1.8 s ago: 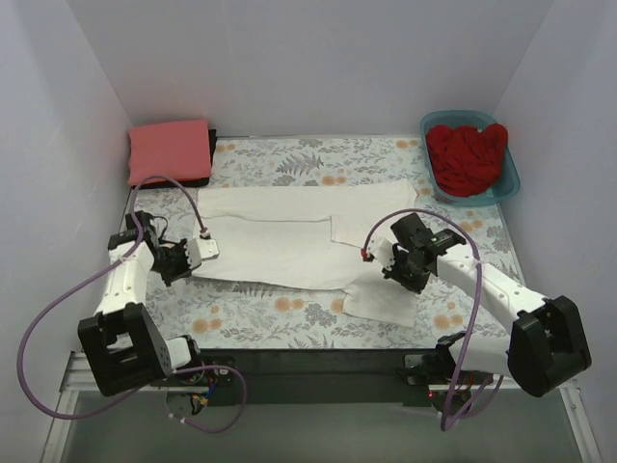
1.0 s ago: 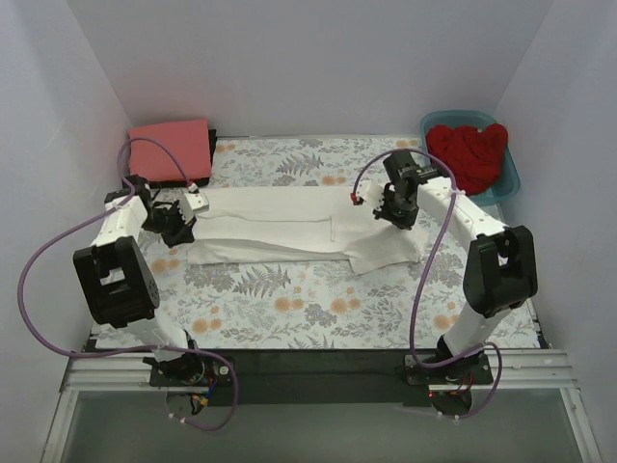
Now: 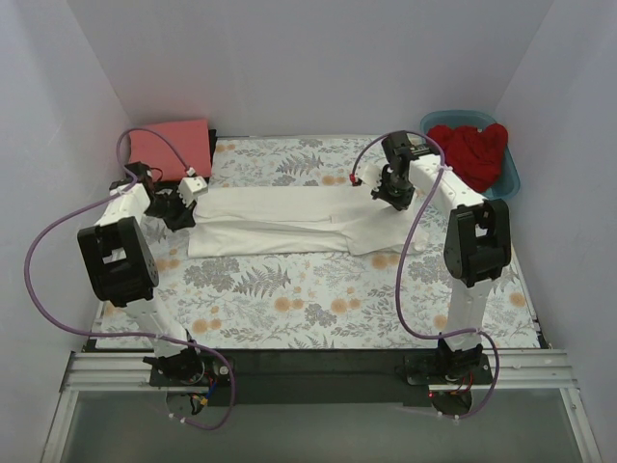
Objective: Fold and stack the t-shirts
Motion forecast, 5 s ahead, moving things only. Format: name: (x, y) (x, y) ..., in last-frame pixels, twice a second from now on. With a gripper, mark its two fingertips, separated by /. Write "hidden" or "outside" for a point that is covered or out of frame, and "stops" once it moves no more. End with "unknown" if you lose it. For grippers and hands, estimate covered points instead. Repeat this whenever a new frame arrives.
robot's left gripper: (195, 224)/(196, 225) (197, 224)/(198, 225) (198, 223)/(199, 224) (185, 213)/(197, 221) (188, 251)/(205, 252) (185, 251)/(201, 250) (191, 247)/(198, 245) (189, 246)/(190, 246) (184, 254)/(185, 254) (177, 231)/(191, 232) (304, 231)/(311, 243)
robot's right gripper: (399, 209)/(399, 209) (397, 208)/(397, 208) (398, 211)/(398, 211) (405, 210)/(414, 197) (417, 250)/(427, 241) (416, 249)/(423, 242) (413, 249)/(418, 244) (421, 247)/(421, 247) (424, 251)/(424, 251) (419, 255)/(427, 249) (414, 240)/(419, 237)

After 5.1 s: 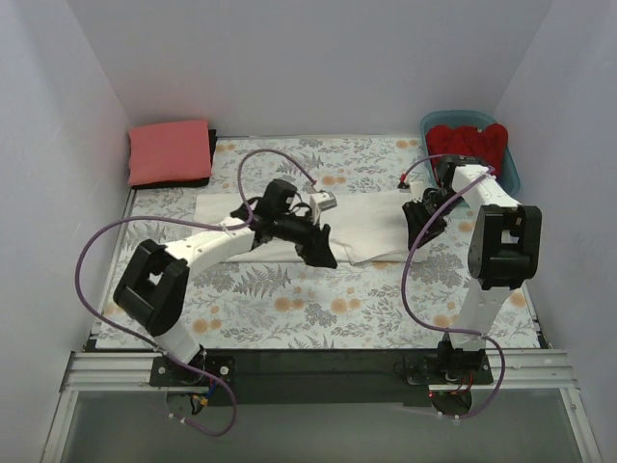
robot's left gripper: (330, 253)/(337, 264) (353, 271)/(363, 277) (355, 269)/(366, 273) (349, 272)/(362, 273) (352, 261)/(363, 260) (355, 261)/(356, 261) (360, 253)/(361, 253) (357, 229)/(359, 229) (344, 221)/(345, 220) (340, 214)/(341, 214) (330, 211)/(339, 207)
robot's right gripper: (410, 249)/(416, 247) (406, 254)/(415, 254) (406, 248)/(414, 248) (409, 244)/(409, 244) (408, 244)/(408, 244) (407, 244)/(407, 244) (406, 235)/(406, 235) (404, 205)/(404, 205) (396, 196)/(396, 196) (390, 191)/(390, 191) (385, 195)/(391, 194)

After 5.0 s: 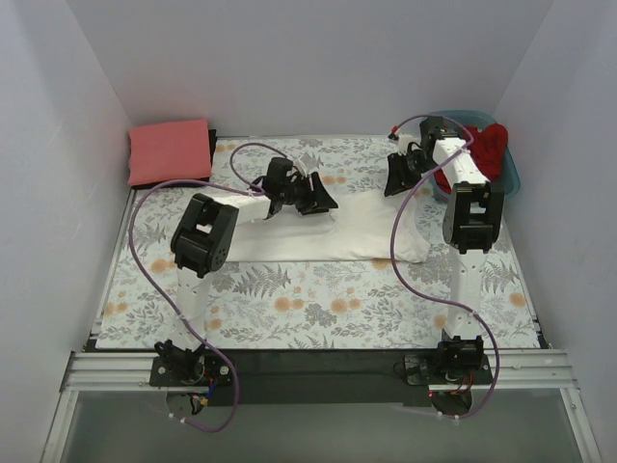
robot's left gripper: (328, 209)/(337, 205) (303, 190)/(312, 189) (306, 203)/(315, 202) (305, 207)/(314, 206) (305, 208)/(314, 206) (304, 207)/(313, 206) (302, 206)/(312, 205) (302, 208)/(311, 206) (301, 210)/(311, 209) (296, 213)/(307, 211) (246, 200)/(258, 201)
robot's right gripper: (385, 194)/(391, 194) (394, 192)/(400, 190) (385, 186)/(392, 185) (377, 187)/(385, 186) (372, 186)/(379, 186) (370, 189)/(377, 189) (368, 190)/(373, 190) (372, 182)/(373, 182) (372, 201)/(372, 201) (364, 226)/(369, 226) (386, 212)/(394, 207)

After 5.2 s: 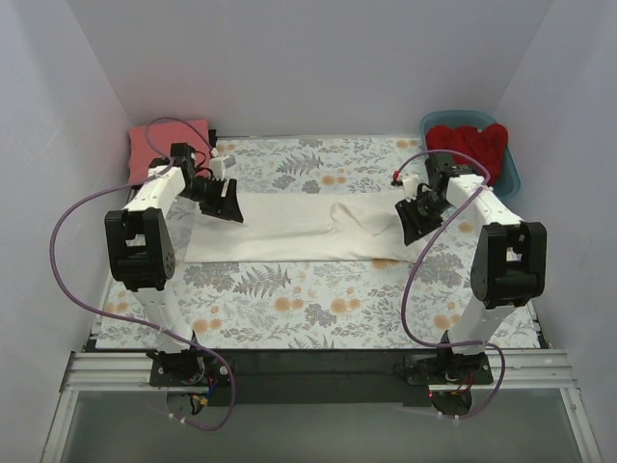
white t-shirt: (308, 227) (305, 225) (301, 225) (290, 230) (286, 231) (284, 234) (292, 236) (301, 238) (304, 238) (318, 238) (328, 236)
robot's left gripper: (231, 219)/(243, 220) (216, 243)/(228, 248) (211, 264)/(222, 272) (220, 206)/(231, 212) (226, 215)/(237, 218) (224, 234)/(235, 239) (259, 270)/(268, 274) (264, 236)/(273, 242) (270, 247)/(275, 252) (287, 265)/(292, 270) (303, 265)/(308, 270)
robot's right gripper: (406, 243)/(415, 239) (421, 248)/(424, 247) (418, 208)/(420, 207) (410, 164)/(412, 162) (371, 221)/(371, 221) (374, 207)/(374, 207) (367, 165)/(368, 165) (361, 148)/(362, 147) (348, 204)/(348, 204) (347, 186)/(347, 186) (347, 176)/(347, 176)

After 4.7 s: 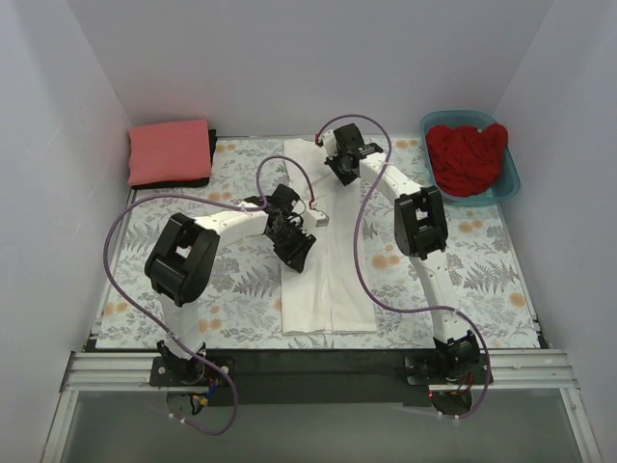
white t-shirt: (326, 237) (330, 235) (327, 235) (327, 235) (327, 235) (327, 235) (327, 235) (327, 235) (327, 235) (325, 230) (323, 222)
robot's left gripper: (298, 267)/(303, 272) (303, 265)/(307, 269) (299, 261)/(306, 267) (290, 188)/(308, 217) (283, 307)/(285, 335) (294, 327)/(292, 347) (301, 322)/(300, 339) (303, 327)/(303, 331) (301, 325)/(301, 327) (311, 319)/(310, 321) (300, 276)/(300, 278)
robot's right gripper: (346, 180)/(346, 180) (347, 175)/(348, 175) (344, 179)/(354, 171) (360, 139)/(384, 106) (372, 296)/(369, 272) (377, 335)/(371, 319) (372, 334)/(367, 321) (366, 326)/(365, 323) (365, 318)/(365, 318) (361, 319)/(361, 319) (362, 282)/(362, 282)

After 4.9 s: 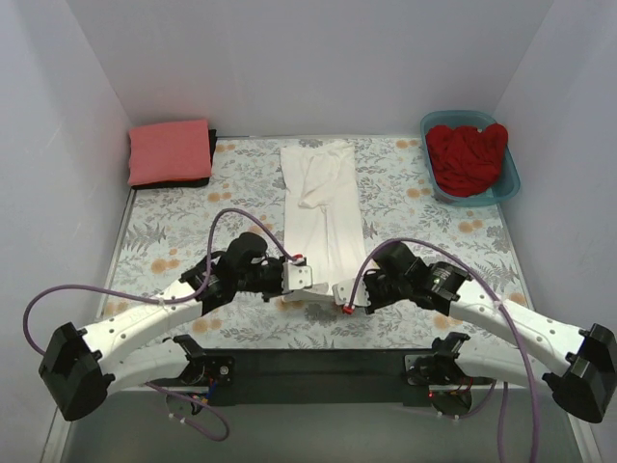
white t-shirt: (323, 223) (323, 216) (323, 210) (323, 208) (323, 207) (323, 207) (323, 207) (323, 207) (323, 207) (321, 196) (319, 237)
robot's left gripper: (301, 285)/(301, 287) (298, 243)/(298, 246) (296, 218)/(296, 220) (297, 210)/(297, 212) (292, 196)/(295, 210) (291, 224)/(294, 239) (292, 261)/(294, 275) (292, 265)/(292, 276) (291, 263)/(292, 264) (291, 231)/(292, 233) (283, 259)/(283, 261)
robot's right gripper: (361, 291)/(361, 291) (355, 249)/(355, 249) (347, 219)/(347, 219) (348, 215)/(348, 215) (352, 215)/(349, 195) (355, 246)/(351, 231) (362, 276)/(358, 264) (360, 271)/(359, 267) (359, 267)/(359, 267) (358, 234)/(358, 234) (358, 255)/(358, 255)

